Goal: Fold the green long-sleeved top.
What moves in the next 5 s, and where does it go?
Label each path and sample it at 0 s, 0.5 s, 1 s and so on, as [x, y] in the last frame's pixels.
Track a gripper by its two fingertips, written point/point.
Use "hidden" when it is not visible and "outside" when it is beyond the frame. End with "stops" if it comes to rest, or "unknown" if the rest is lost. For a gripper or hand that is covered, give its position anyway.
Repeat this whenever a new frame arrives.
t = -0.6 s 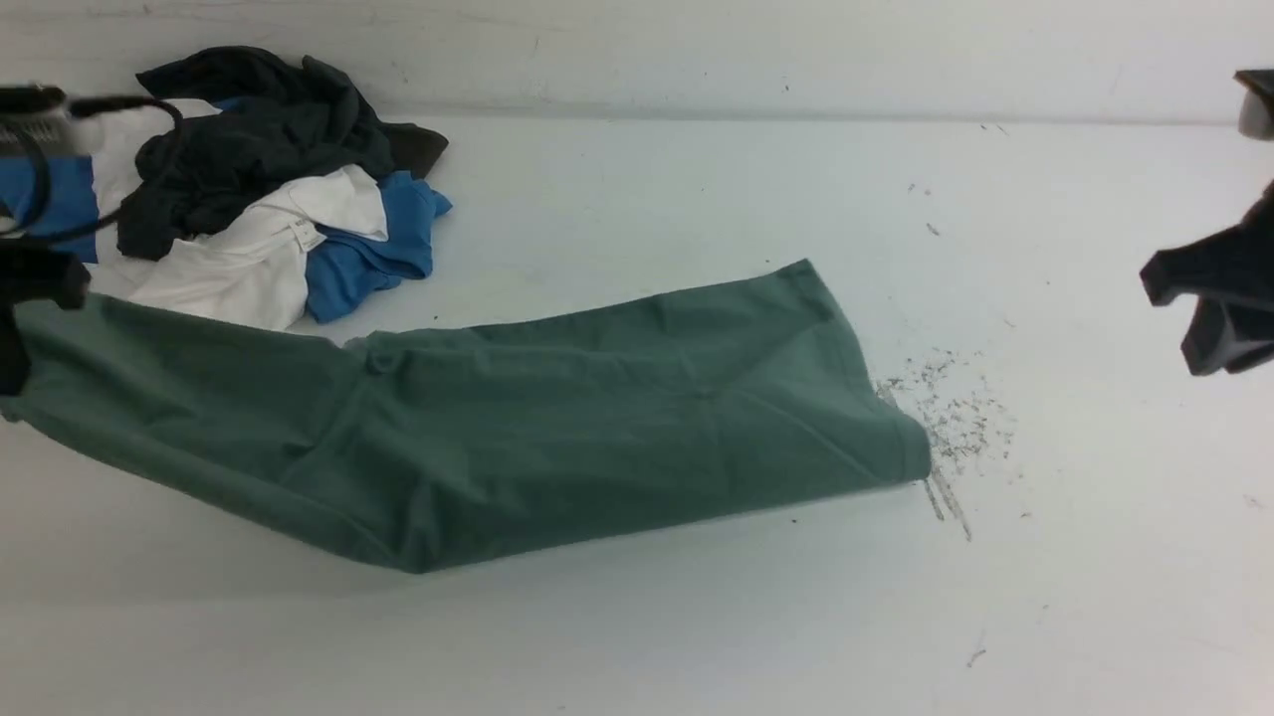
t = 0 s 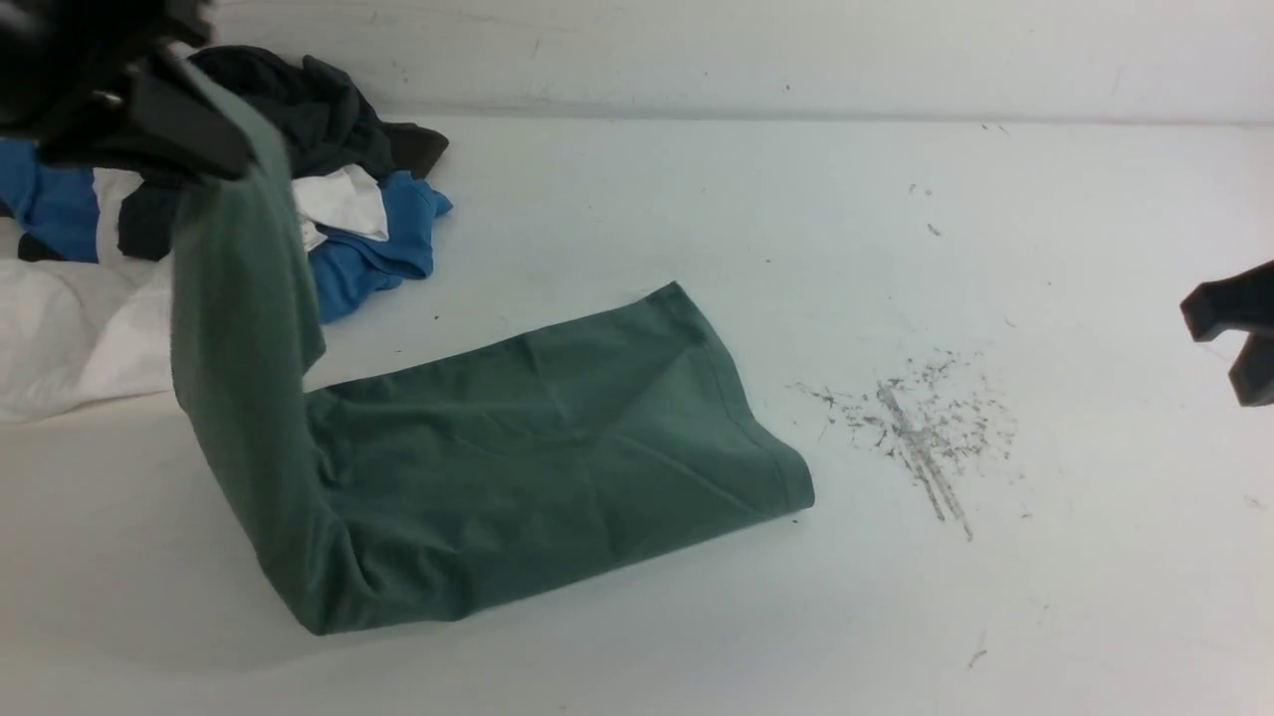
green long-sleeved top: [462, 442] [505, 451] [547, 461] [547, 461] [547, 461] [549, 461] [551, 460] [560, 462] [618, 486] [653, 501] [653, 501]
robot's left gripper: [232, 165]/[241, 163] [664, 305]/[671, 304] [699, 361]/[744, 360] [461, 104]/[475, 103] [416, 299]/[416, 299] [412, 321]/[412, 321] [399, 492]/[399, 492] [373, 617]/[373, 617] [331, 545]/[331, 545] [320, 375]/[320, 375] [310, 359]/[310, 359]
robot's right gripper: [1250, 385]/[1250, 385] [1244, 386]/[1244, 386] [1227, 386]/[1227, 386] [1003, 364]/[1003, 364] [684, 361]/[684, 361] [813, 428]/[813, 428] [824, 328]/[824, 328] [755, 442]/[755, 442] [855, 565]/[855, 565] [984, 430]/[984, 430] outside

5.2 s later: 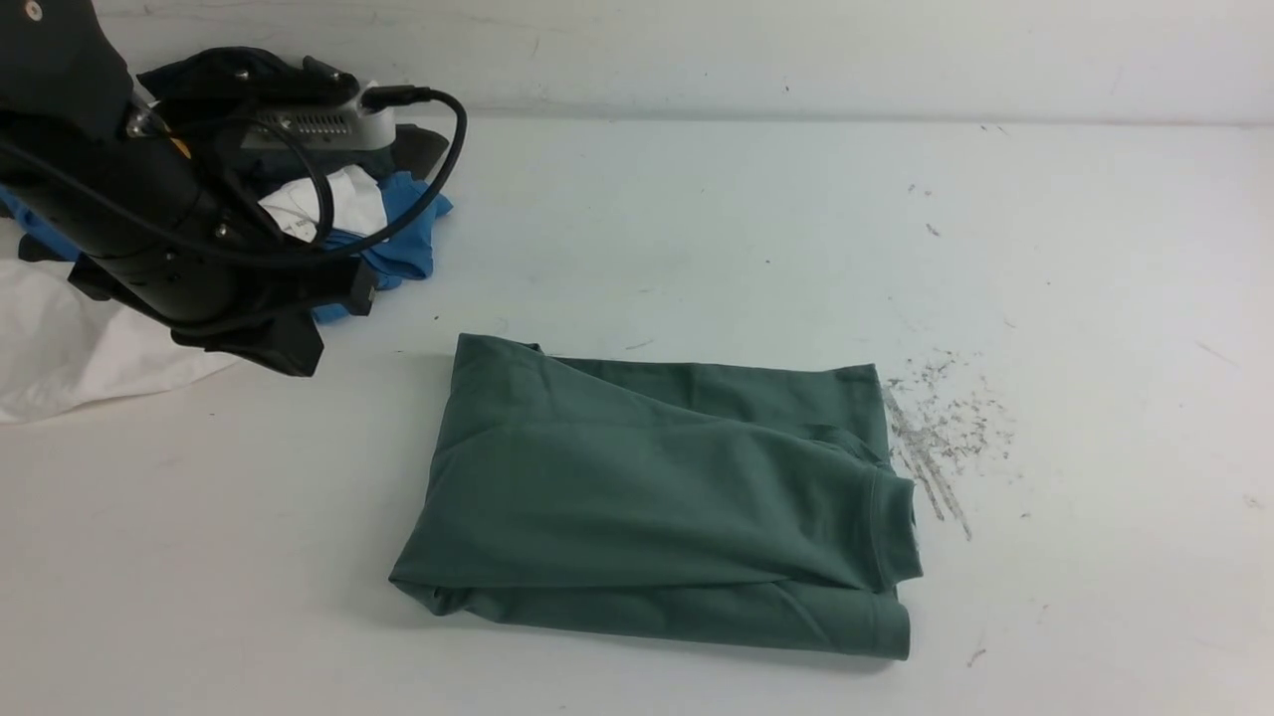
robot's left gripper: [310, 359]/[310, 359] [308, 363]/[308, 363] [306, 369]/[306, 369] [304, 373]/[304, 373] [210, 417]/[210, 417] [62, 602]/[62, 602] [4, 606]/[4, 606] outside stops

